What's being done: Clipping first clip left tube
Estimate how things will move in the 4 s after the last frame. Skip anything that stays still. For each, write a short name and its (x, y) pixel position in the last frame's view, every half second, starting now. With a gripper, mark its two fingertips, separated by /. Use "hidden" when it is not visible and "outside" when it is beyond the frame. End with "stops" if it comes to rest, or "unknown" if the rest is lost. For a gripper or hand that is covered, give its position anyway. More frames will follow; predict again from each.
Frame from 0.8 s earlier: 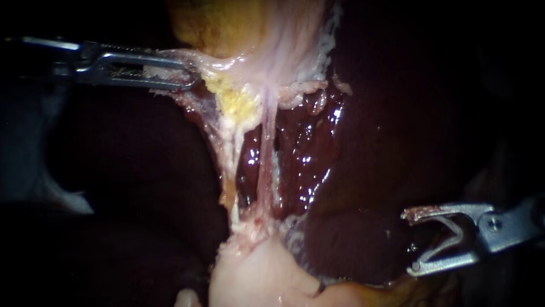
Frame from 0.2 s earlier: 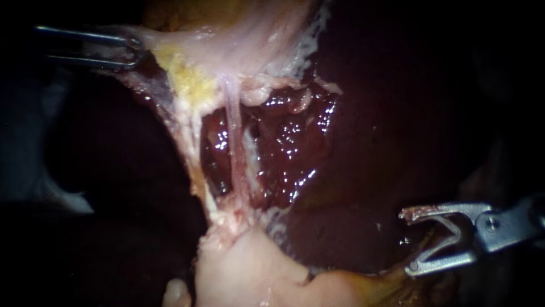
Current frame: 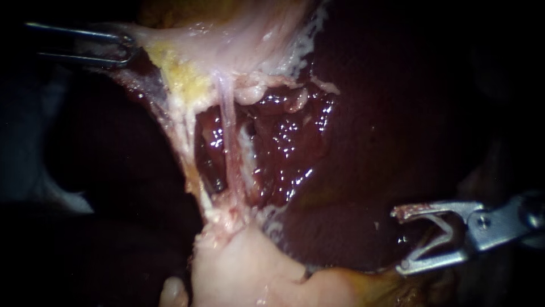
white surgical clip: (430, 235) (359, 235) (306, 215) (266, 198) (238, 203) (209, 212) (191, 228) (183, 243) (177, 242)
gallbladder with attached ducts: (218, 55) (225, 57) (227, 58) (228, 59) (228, 59) (228, 60) (227, 62) stops
left gripper: (135, 48)/(130, 56) (142, 51)/(137, 60) (146, 52)/(141, 61) (150, 53)/(144, 61) (150, 53)/(145, 62) (150, 54)/(145, 63) (150, 56)/(144, 65) stops
right gripper: (393, 211)/(399, 269) (324, 209)/(325, 267) (271, 193)/(269, 249) (234, 180)/(229, 232) (210, 186)/(203, 236) (181, 196)/(175, 245) (157, 214)/(159, 262) (149, 236)/(152, 270) (146, 246)/(146, 256)

